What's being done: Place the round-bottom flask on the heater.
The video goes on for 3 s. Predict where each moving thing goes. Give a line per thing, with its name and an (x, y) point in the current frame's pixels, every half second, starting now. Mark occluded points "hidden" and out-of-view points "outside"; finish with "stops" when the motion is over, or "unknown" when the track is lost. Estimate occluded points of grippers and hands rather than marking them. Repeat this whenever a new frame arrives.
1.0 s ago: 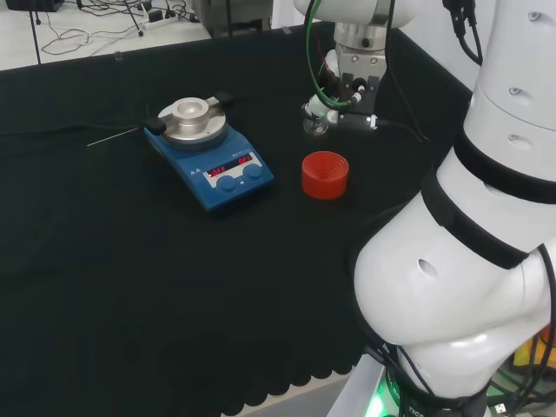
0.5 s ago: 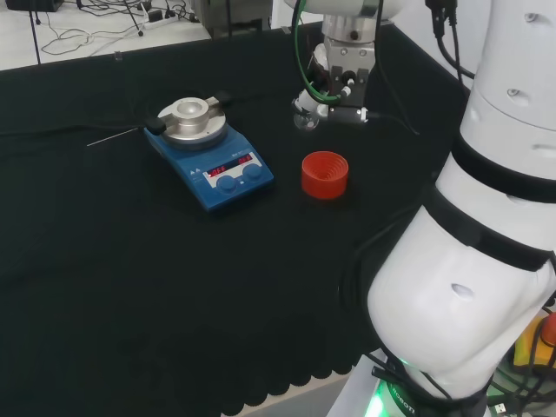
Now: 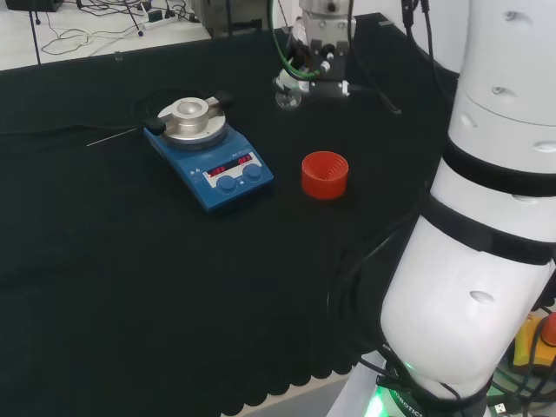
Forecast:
round-bottom glass flask: (288, 94) (250, 56) (207, 72) (199, 78) (191, 86) (190, 94) (189, 100)
robot's hand: (291, 81) (250, 44) (209, 61) (201, 67) (193, 75) (192, 83) (193, 89)

